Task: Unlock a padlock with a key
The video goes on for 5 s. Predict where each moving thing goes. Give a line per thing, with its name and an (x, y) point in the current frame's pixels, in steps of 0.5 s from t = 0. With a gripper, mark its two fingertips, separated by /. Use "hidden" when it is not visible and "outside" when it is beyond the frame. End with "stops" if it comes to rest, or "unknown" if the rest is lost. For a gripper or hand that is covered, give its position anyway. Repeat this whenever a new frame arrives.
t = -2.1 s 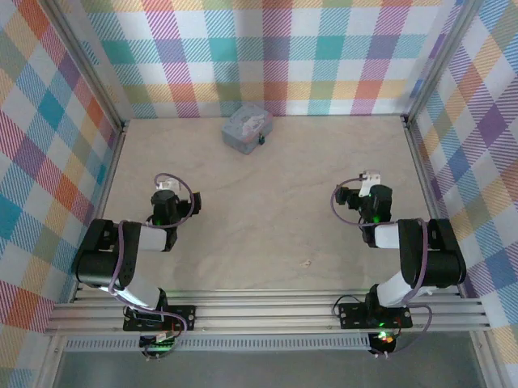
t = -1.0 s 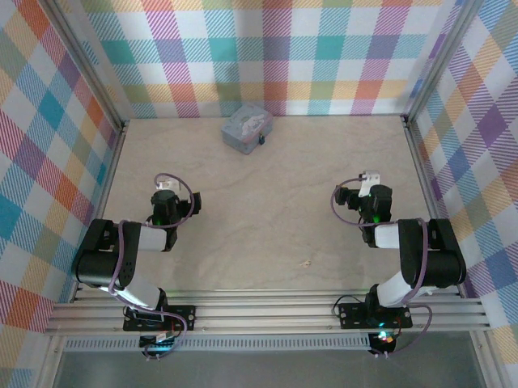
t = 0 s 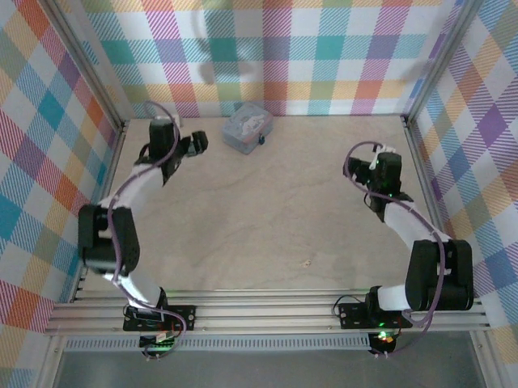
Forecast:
light blue tin box: (247, 129) (248, 129) (248, 132) (242, 146) (238, 155) (238, 155) (231, 163) (231, 178) (247, 180) (265, 182) (303, 188)
small teal padlock: (261, 140) (262, 140) (261, 143) (258, 156) (256, 164) (256, 164) (247, 172) (238, 196) (251, 199) (269, 201) (300, 207)
robot's left gripper: (179, 139)/(202, 135) (223, 136)/(237, 130) (234, 140)/(241, 136) (228, 166)/(235, 162) (185, 191)/(194, 184) (199, 183)/(206, 175) (209, 173)/(216, 165) (207, 179)/(213, 172) (214, 182)/(221, 176) (238, 179)/(243, 176) (279, 178)/(283, 176)
robot's right gripper: (355, 159)/(383, 165) (347, 168)/(368, 178) (343, 171)/(362, 179) (325, 158)/(344, 165) (279, 158)/(298, 159) (252, 131)/(269, 131) (251, 144)/(256, 144) (254, 182)/(260, 182) (261, 180)/(275, 180) (268, 169)/(282, 170) (308, 179)/(323, 183)

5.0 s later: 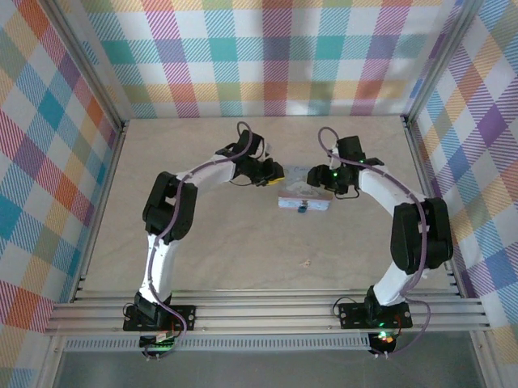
small silver keys on ring: (306, 263) (306, 263) (306, 263) (306, 263) (306, 263) hidden hidden hidden hidden hidden (290, 224)
robot's left gripper: (281, 178)/(286, 177) (288, 177)/(295, 175) (276, 176)/(285, 176) (281, 237)/(289, 243) (305, 251)/(311, 259) (310, 254)/(315, 261) (309, 251)/(315, 259) (311, 258)/(316, 266) (311, 260)/(311, 260) (299, 223)/(299, 223) (294, 210)/(294, 210)
robot's right gripper: (311, 179)/(326, 183) (320, 181)/(335, 186) (329, 195)/(344, 200) (329, 240)/(343, 247) (332, 239)/(348, 245) (334, 242)/(351, 249) (334, 241)/(351, 248) (337, 246)/(354, 252) (336, 243)/(353, 250) (325, 236)/(333, 240) (302, 224)/(311, 226)

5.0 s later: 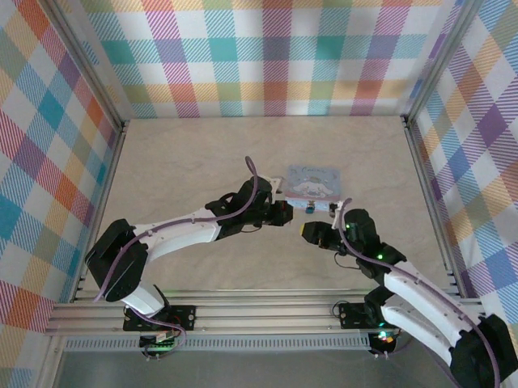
small silver keys on ring: (290, 224) (287, 223) (286, 220) (284, 213) (282, 223) (283, 228) (285, 230) (287, 226) (287, 220) (287, 209) (291, 206)
robot's left gripper: (294, 210)/(294, 210) (294, 208)/(294, 208) (291, 206)/(291, 206) (266, 198)/(274, 202) (270, 217)/(275, 234) (281, 222)/(282, 235) (285, 229)/(285, 231) (285, 230)/(285, 230) (282, 217)/(282, 217) (282, 204)/(282, 204) (289, 203)/(289, 203)
robot's right gripper: (302, 225)/(311, 227) (288, 218)/(296, 218) (289, 216)/(289, 216) (286, 215)/(286, 214) (285, 228)/(285, 228) (286, 236)/(286, 236) (289, 239)/(289, 239) (289, 239)/(289, 239) (298, 208)/(310, 196) (292, 197)/(301, 191) (294, 194)/(298, 191)

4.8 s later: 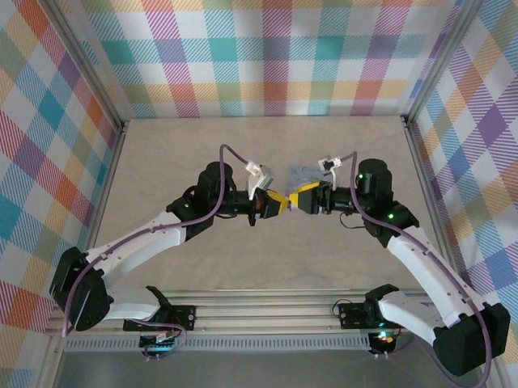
small silver keys on ring: (290, 205) (292, 207) (289, 203) (286, 199) (283, 194) (281, 187) (281, 188) (282, 188) (284, 188) (284, 189) (278, 198)
robot's left gripper: (288, 202)/(288, 202) (290, 203)/(290, 203) (285, 200)/(287, 204) (266, 192)/(273, 199) (277, 187)/(280, 191) (278, 180)/(279, 181) (277, 182)/(278, 183) (281, 185)/(281, 186) (283, 186)/(283, 186) (283, 187)/(283, 187) (279, 194)/(279, 194)
robot's right gripper: (292, 192)/(298, 187) (294, 193)/(297, 190) (294, 193)/(295, 192) (301, 192)/(301, 192) (287, 186)/(287, 186) (284, 173)/(284, 173) (284, 176)/(284, 176) (285, 175)/(285, 175) (285, 178)/(285, 178) (284, 177)/(285, 177) (288, 180)/(298, 181)

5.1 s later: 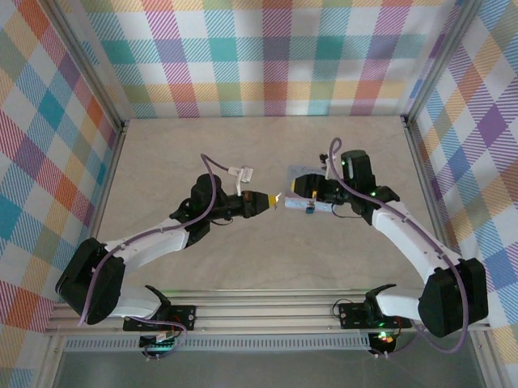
light blue tin box: (312, 188) (312, 188) (312, 188) (309, 181) (293, 184) (275, 189) (275, 196) (278, 198) stops
small teal padlock: (310, 209) hidden hidden hidden hidden hidden hidden (275, 213) (277, 211) stops
small silver keys on ring: (277, 200) (272, 220) (273, 221) (271, 223) (265, 229) (265, 230) (261, 223) (266, 220) (271, 215) stops
robot's left gripper: (276, 198)/(276, 198) (271, 220)/(271, 220) (272, 221)/(272, 221) (271, 222)/(271, 222) (264, 229)/(264, 229) (263, 230)/(263, 230) (259, 223)/(259, 223) (264, 220)/(264, 220) (269, 215)/(269, 215) stops
robot's right gripper: (294, 182)/(307, 185) (301, 211)/(315, 212) (306, 208)/(319, 209) (303, 200)/(308, 200) (288, 206)/(293, 206) (275, 206)/(279, 206) (273, 210)/(278, 211) (274, 207)/(279, 209) (276, 206)/(280, 208) stops

